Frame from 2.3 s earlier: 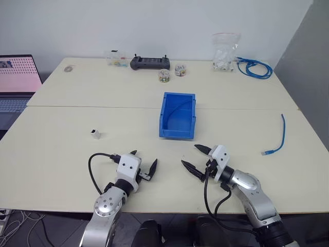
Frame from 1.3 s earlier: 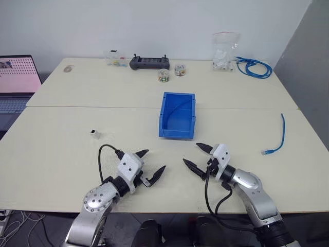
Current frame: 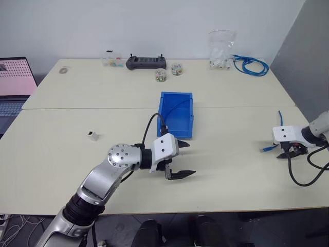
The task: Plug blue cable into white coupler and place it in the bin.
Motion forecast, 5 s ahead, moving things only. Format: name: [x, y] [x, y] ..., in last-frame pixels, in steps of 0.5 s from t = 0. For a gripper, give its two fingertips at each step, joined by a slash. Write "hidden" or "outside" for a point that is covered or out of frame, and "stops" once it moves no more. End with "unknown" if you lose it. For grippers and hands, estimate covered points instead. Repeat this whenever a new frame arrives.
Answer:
short blue network cable: [280, 138] [279, 140] [227, 145] [193, 150] [183, 152] [183, 152] [184, 152] [187, 152] [195, 139] [206, 118] [210, 110]
left gripper: [190, 145]/[196, 171] [187, 147]/[191, 174] [151, 151]/[158, 175] [132, 152]/[140, 175] [135, 145]/[144, 166] [148, 142]/[154, 164] [155, 147]/[159, 165] [161, 156]/[163, 165] [169, 152]/[171, 156] [180, 138]/[181, 141] [183, 133]/[184, 136]
right gripper: [272, 142]/[276, 157] [267, 148]/[269, 153] [211, 154]/[212, 158] [175, 155]/[175, 161] [174, 153]/[173, 168] [185, 155]/[183, 175] [190, 156]/[185, 176] [192, 156]/[187, 177] [192, 147]/[186, 166] [191, 133]/[183, 147] [185, 128]/[180, 137]

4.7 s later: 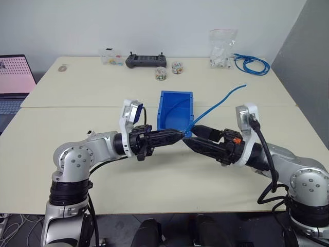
short blue network cable: [210, 109] [210, 111] [212, 110] [212, 110] [213, 109] [215, 110] [214, 112] [212, 112] [214, 112] [215, 114] [218, 118]
white coupler: [94, 134] [94, 134] [94, 134] [94, 134] [94, 134] [94, 134] hidden hidden hidden hidden [136, 145]
left gripper: [184, 133]/[185, 135] [182, 134]/[184, 136] [184, 137]/[185, 140] [184, 138]/[185, 140] [180, 139]/[182, 145] [154, 137]/[163, 144] [107, 137]/[129, 134] [89, 139]/[111, 131] [92, 137]/[106, 129] [109, 139]/[116, 138] [133, 144]/[140, 147]
right gripper: [190, 128]/[182, 139] [181, 128]/[179, 136] [180, 130]/[178, 134] [181, 130]/[178, 134] [182, 128]/[180, 131] [183, 128]/[180, 132] [182, 133]/[179, 137] [181, 133]/[178, 137] [182, 133]/[180, 137] [183, 137]/[181, 141] [185, 143]/[183, 147]

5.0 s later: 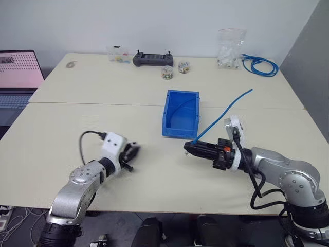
short blue network cable: [218, 118] [218, 123] [211, 128] [200, 133] [197, 138] [194, 139] [189, 137] [188, 137] [184, 138] [181, 140] [182, 143]
white coupler: [136, 145] [159, 163] [174, 175] [174, 175] [172, 176] [170, 178] [168, 179] [167, 180] [167, 182] [168, 185] [169, 187]
left gripper: [133, 144]/[140, 147] [158, 160]/[162, 168] [174, 169]/[176, 181] [174, 170]/[176, 181] [173, 171]/[175, 182] [170, 172]/[172, 183] [169, 174]/[171, 185] [168, 175]/[170, 186] [168, 177]/[170, 188] [169, 180]/[171, 191] [170, 181]/[172, 193]
right gripper: [185, 143]/[183, 147] [184, 152]/[183, 157] [179, 160]/[177, 165] [170, 164]/[170, 170] [170, 167]/[169, 172] [167, 168]/[166, 173] [165, 169]/[164, 175] [165, 172]/[164, 178] [165, 175]/[165, 181] [166, 179]/[166, 186] [167, 181]/[166, 187]

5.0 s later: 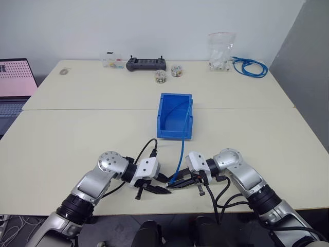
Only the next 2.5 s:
short blue network cable: [182, 143] [183, 144] [184, 145] [183, 143] [193, 123] [218, 80]
white coupler: [169, 187] [169, 188] [169, 188] [167, 187] [166, 168] [172, 120]
left gripper: [170, 181]/[172, 193] [170, 182]/[172, 194] [170, 183]/[172, 195] [169, 175]/[168, 195] [156, 161]/[158, 188] [145, 144]/[152, 169]
right gripper: [167, 181]/[166, 187] [167, 182]/[166, 188] [167, 183]/[167, 189] [163, 182]/[164, 187] [164, 157]/[164, 162] [174, 108]/[173, 112]

